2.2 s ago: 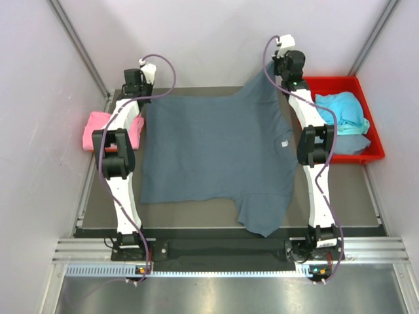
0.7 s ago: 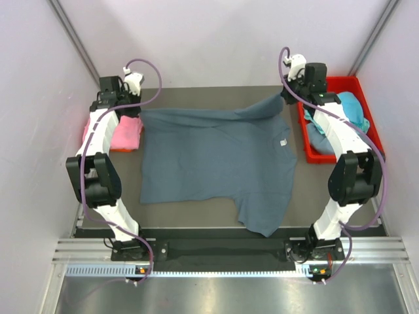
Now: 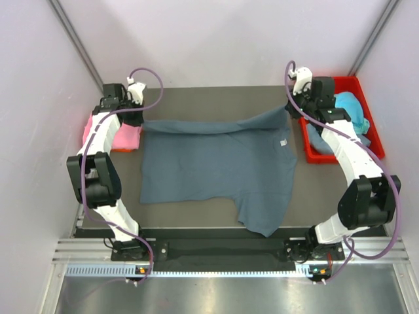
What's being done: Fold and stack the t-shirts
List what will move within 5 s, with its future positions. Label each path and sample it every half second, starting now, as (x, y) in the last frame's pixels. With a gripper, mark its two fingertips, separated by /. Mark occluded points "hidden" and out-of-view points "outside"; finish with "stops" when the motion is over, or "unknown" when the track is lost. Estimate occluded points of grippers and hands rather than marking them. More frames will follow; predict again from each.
robot's left gripper: (143, 122)/(143, 122) (144, 129)/(144, 129) (145, 143)/(145, 143) (135, 143)/(137, 143) (148, 139)/(150, 139) (150, 145)/(152, 145) (151, 147)/(153, 146) (152, 147)/(154, 146) (153, 147)/(154, 146) (151, 146)/(154, 145) (144, 125)/(150, 124)
robot's right gripper: (287, 107)/(287, 107) (286, 123)/(286, 123) (284, 143)/(284, 143) (281, 140)/(288, 138) (265, 138)/(270, 138) (258, 131)/(262, 131) (258, 141)/(259, 141) (256, 140)/(256, 140) (246, 161)/(246, 161) (250, 142)/(258, 141) (268, 129)/(276, 130)

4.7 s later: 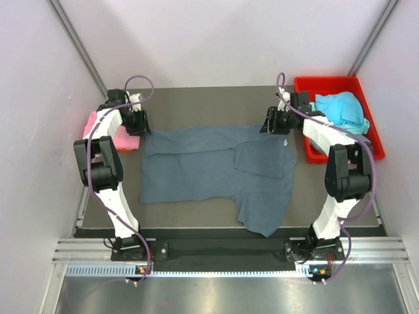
slate blue t-shirt: (223, 167) (223, 167) (223, 167) (223, 167) (223, 167) (225, 159) (226, 152) stops
robot's left gripper: (145, 135)/(151, 134) (145, 131)/(151, 130) (148, 133)/(149, 133) (149, 132)/(149, 132) (150, 132)/(150, 132) (150, 121)/(150, 121) (152, 113)/(152, 113) (137, 103)/(150, 102) (136, 155)/(148, 152) (138, 168)/(149, 165) (136, 166)/(147, 163)
robot's right gripper: (261, 132)/(269, 132) (270, 126)/(278, 127) (270, 125)/(279, 126) (275, 123)/(284, 124) (282, 128)/(282, 128) (282, 118)/(282, 118) (281, 111)/(281, 111) (287, 105)/(299, 104) (281, 154)/(289, 147) (275, 201)/(277, 191) (275, 216)/(273, 207)

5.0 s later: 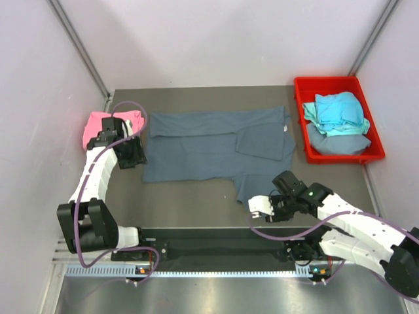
slate blue t-shirt: (226, 151) (226, 151) (226, 151) (225, 150) (225, 150) (225, 148) (224, 148) (224, 146) (222, 137) (220, 133) (221, 132)
robot's left gripper: (136, 166)/(147, 163) (132, 166)/(143, 162) (130, 166)/(142, 162) (134, 173)/(145, 168) (139, 175)/(149, 170) (142, 175)/(147, 172) (146, 181)/(146, 181) (145, 168)/(145, 168) (140, 138)/(140, 138) (146, 127)/(146, 127) (148, 127)/(148, 127)
robot's right gripper: (275, 216)/(273, 207) (274, 221)/(271, 212) (271, 219)/(270, 215) (270, 206)/(270, 206) (268, 195)/(268, 195) (270, 190)/(270, 190) (274, 185)/(274, 185) (280, 171)/(280, 171) (285, 138)/(285, 138) (280, 103)/(280, 103) (269, 93)/(269, 93)

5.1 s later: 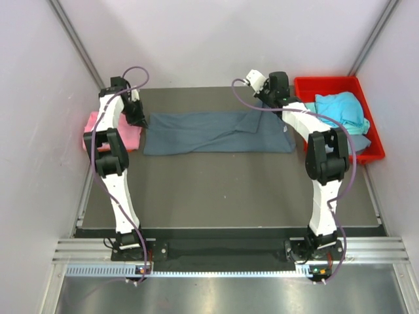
robot's left gripper: (147, 127)/(147, 127) (143, 120)/(151, 117) (154, 141)/(161, 138) (152, 143)/(159, 141) (153, 145)/(160, 142) (153, 144)/(160, 142) (153, 144)/(160, 142) (152, 144)/(160, 141) (145, 145)/(158, 141) (143, 150)/(154, 147) (149, 150)/(149, 150)
robot's right gripper: (268, 94)/(268, 94) (266, 98)/(275, 89) (251, 119)/(258, 112) (244, 129)/(250, 123) (243, 130)/(249, 124) (246, 129)/(247, 129) (233, 114)/(234, 114) (227, 123)/(231, 117) (266, 117)/(279, 113) (279, 148)/(291, 151) (282, 148)/(289, 150)

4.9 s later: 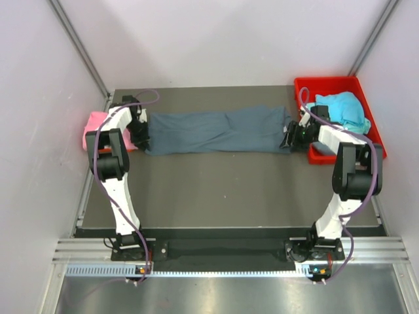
slate blue t-shirt: (221, 132) (221, 132) (221, 134) (221, 135) (221, 135) (221, 135) (224, 136) (228, 141) (231, 147) (234, 153) (234, 159)
robot's left gripper: (148, 151)/(149, 150) (149, 153)/(149, 153) (148, 158)/(148, 158) (148, 161)/(148, 161) (148, 162)/(148, 162) (153, 166)/(153, 166) (171, 177)/(171, 177) (195, 188)/(195, 188) (220, 199)/(220, 199) (236, 207)/(237, 210) (235, 186)/(243, 198)
robot's right gripper: (282, 147)/(291, 150) (284, 143)/(285, 143) (275, 131)/(276, 131) (275, 117)/(285, 118) (276, 123)/(281, 123) (273, 114)/(273, 114) (265, 103)/(265, 103) (258, 102)/(258, 102) (253, 95)/(253, 95) (247, 95)/(253, 95) (275, 79)/(287, 82)

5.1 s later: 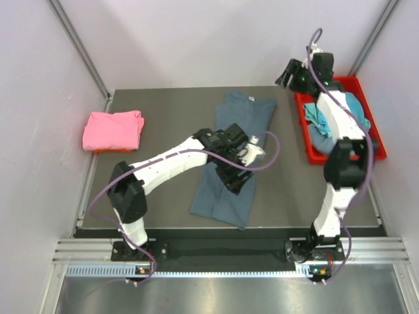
slate blue t-shirt: (234, 160) (234, 160) (234, 160) (234, 160) (235, 159) (235, 159) (237, 151) (239, 141) (241, 133) (242, 130) (242, 130)
robot's left gripper: (229, 182)/(238, 193) (187, 181)/(199, 180) (188, 196)/(200, 192) (191, 197)/(201, 193) (192, 205)/(198, 202) (198, 204)/(198, 204) (202, 191)/(202, 191) (210, 160)/(210, 160) (218, 132)/(218, 132) (220, 126)/(220, 126) (211, 120)/(221, 119)
robot's right gripper: (275, 83)/(287, 87) (253, 180)/(263, 186) (247, 206)/(256, 212) (239, 207)/(248, 213) (237, 215)/(245, 219) (243, 218)/(243, 218) (253, 199)/(253, 199) (259, 160)/(259, 160) (262, 147)/(262, 147) (261, 135)/(261, 135) (258, 128)/(267, 132)

